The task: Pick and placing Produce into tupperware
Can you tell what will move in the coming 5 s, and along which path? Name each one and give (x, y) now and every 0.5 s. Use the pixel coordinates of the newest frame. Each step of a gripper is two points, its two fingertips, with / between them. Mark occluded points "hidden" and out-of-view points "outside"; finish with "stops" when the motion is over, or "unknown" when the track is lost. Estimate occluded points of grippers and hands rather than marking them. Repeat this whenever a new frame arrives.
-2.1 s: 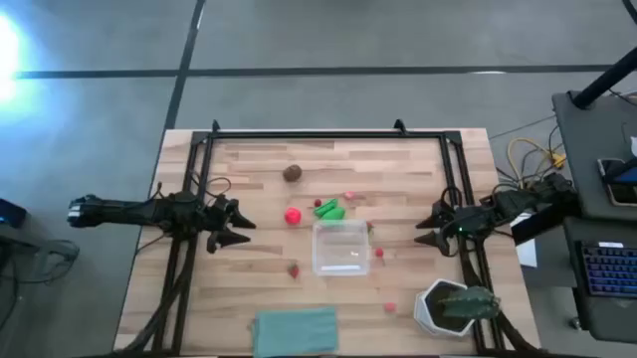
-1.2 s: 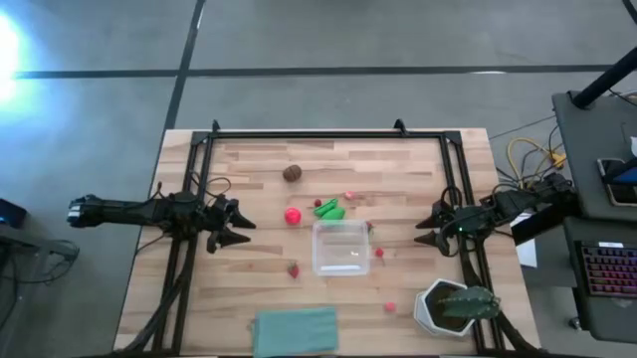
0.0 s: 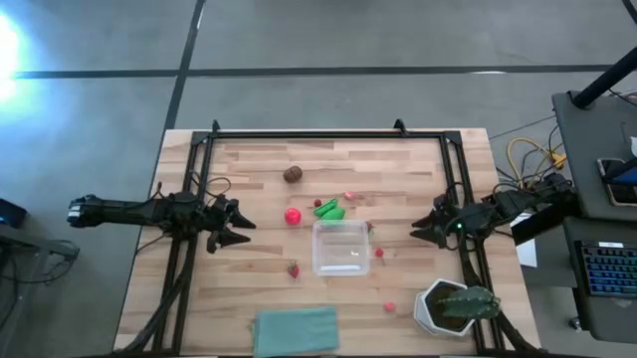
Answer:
robot's right gripper: (409, 233)/(411, 225) (407, 222)/(407, 218) (409, 201)/(405, 202) (396, 235)/(399, 231) (399, 259)/(403, 246) (391, 285)/(389, 269) (392, 302)/(395, 287) (392, 311)/(394, 295) (388, 314)/(391, 298) (390, 314)/(393, 299) (390, 308)/(392, 300)

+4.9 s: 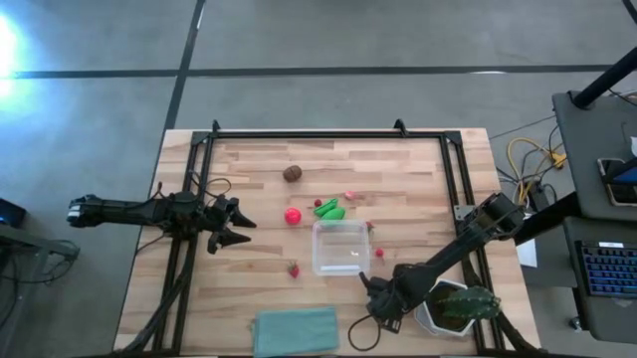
clear plastic container: (340, 248) (340, 248) (340, 248) (345, 248) (353, 249) (355, 249) (349, 250) stops
robot's right gripper: (390, 309)/(393, 299) (383, 309)/(385, 304) (356, 259)/(359, 254) (362, 259)/(365, 252) (375, 239)/(380, 225) (387, 250)/(392, 237) (395, 252)/(398, 238) (398, 263)/(397, 249) (393, 261)/(391, 247) (389, 259)/(387, 245) (388, 258)/(386, 246)

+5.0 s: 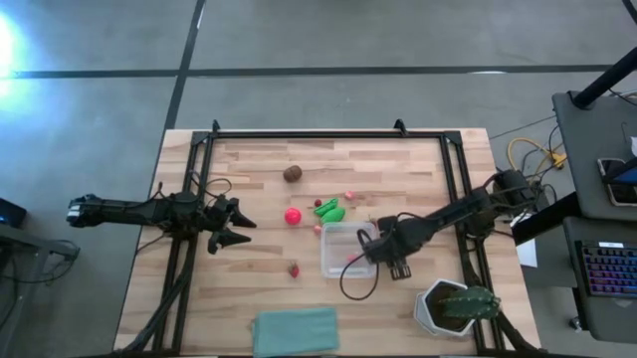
robot's right gripper: (388, 258)/(386, 246) (390, 255)/(388, 249) (377, 249)/(377, 242) (358, 251)/(357, 244) (356, 246)/(358, 231) (376, 206)/(387, 197) (375, 209)/(388, 203) (369, 224)/(382, 219) (365, 228)/(377, 222) (368, 225)/(375, 221) (359, 220)/(366, 216)

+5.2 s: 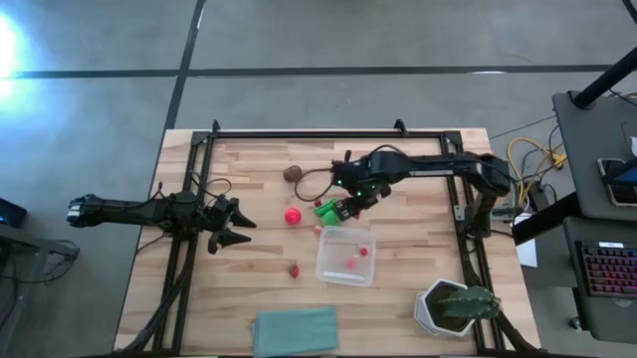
red strawberry: (356, 213) (356, 226) (355, 239) (354, 252) stops
robot's right gripper: (350, 216)/(357, 212) (348, 251)/(353, 245) (341, 237)/(352, 224) (348, 198)/(359, 189) (348, 199)/(358, 189) (345, 198)/(355, 188) (345, 197)/(355, 187) (347, 199)/(354, 191) (347, 198)/(351, 194) (347, 213)/(350, 208) (348, 250)/(351, 243)

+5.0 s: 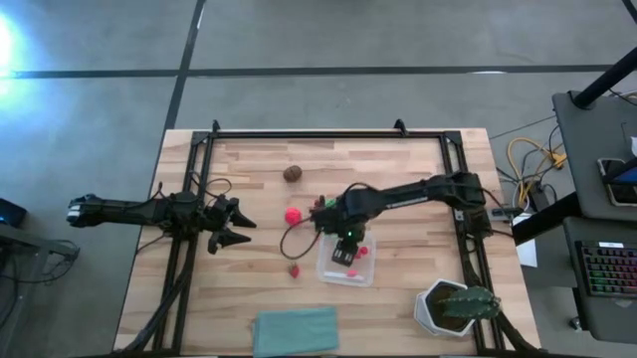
small pale pink fruit: hidden (317, 229) (317, 229) (317, 229) (317, 229) (317, 229) (317, 230) (313, 234) (309, 239) stops
robot's right gripper: (348, 250)/(351, 243) (336, 242)/(342, 225) (303, 188)/(303, 171) (319, 184)/(324, 170) (331, 210)/(329, 194) (348, 218)/(346, 203) (348, 222)/(343, 207) (341, 226)/(335, 212) (332, 224)/(327, 211) (350, 207)/(359, 198) (326, 219)/(339, 215)

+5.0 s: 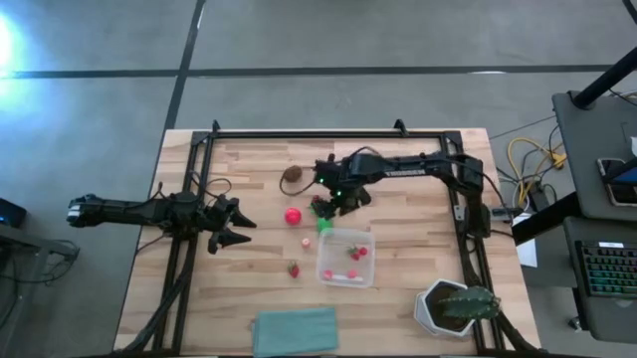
green gourd: (323, 222) (321, 223) (321, 224) (321, 225) (327, 218) (340, 228) (341, 244) (337, 250) stops
robot's right gripper: (326, 219)/(339, 215) (315, 224)/(328, 221) (308, 231)/(321, 226) (313, 226)/(324, 220) (307, 217)/(317, 211) (331, 233)/(341, 223) (339, 249)/(348, 236) (320, 216)/(325, 195) (329, 206)/(328, 190) (329, 208)/(326, 193) (326, 210)/(325, 196)

